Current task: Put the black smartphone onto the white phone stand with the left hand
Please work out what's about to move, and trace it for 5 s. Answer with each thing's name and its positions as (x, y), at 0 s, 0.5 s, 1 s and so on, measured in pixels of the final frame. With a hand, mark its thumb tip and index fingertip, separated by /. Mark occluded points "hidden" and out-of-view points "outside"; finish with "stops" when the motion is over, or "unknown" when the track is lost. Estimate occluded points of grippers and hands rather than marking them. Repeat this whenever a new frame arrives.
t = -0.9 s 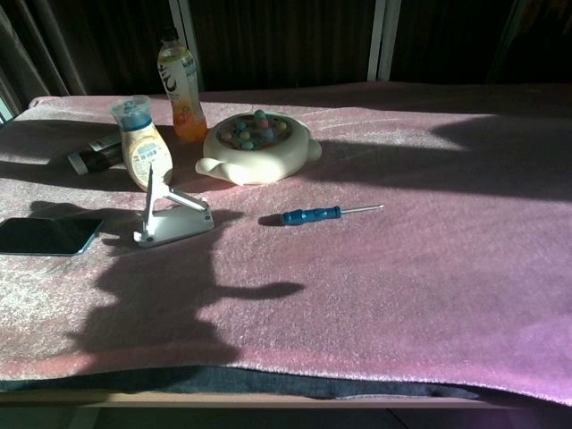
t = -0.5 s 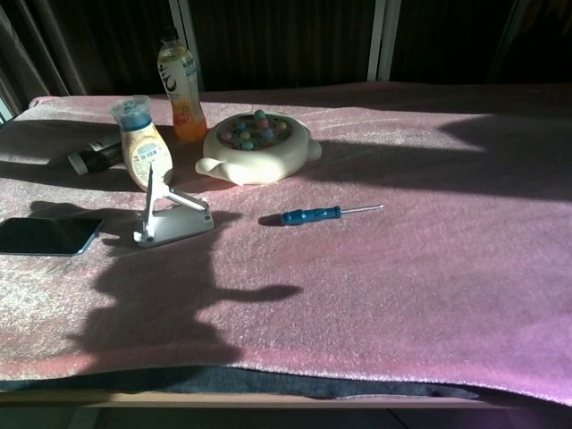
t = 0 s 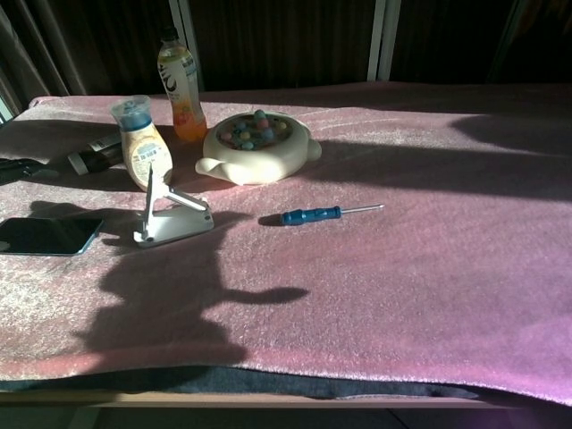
black smartphone with blue back: (47, 236) (47, 236) (47, 237) (47, 237) (44, 228) (36, 177) (49, 110) (93, 124) (119, 154) (125, 167) (129, 176)
left robot hand: (0, 223)/(57, 173) (24, 246)/(73, 192) (39, 259)/(80, 209) (41, 258)/(78, 217) (41, 248)/(78, 212) (34, 194)/(62, 157) (51, 120)/(48, 70) (100, 135)/(88, 86) (125, 164)/(114, 120) (131, 175)/(120, 134) (134, 184)/(125, 144)

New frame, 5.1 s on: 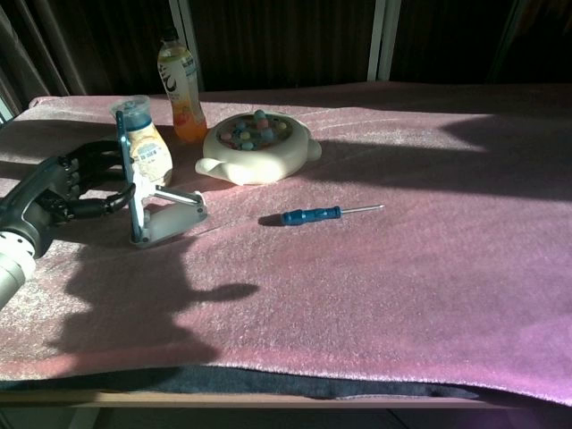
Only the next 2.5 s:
left robot hand: (134, 186)/(126, 146) (136, 183)/(129, 146) (135, 180)/(126, 140) (136, 183)/(122, 131) (109, 166)/(86, 103) outside

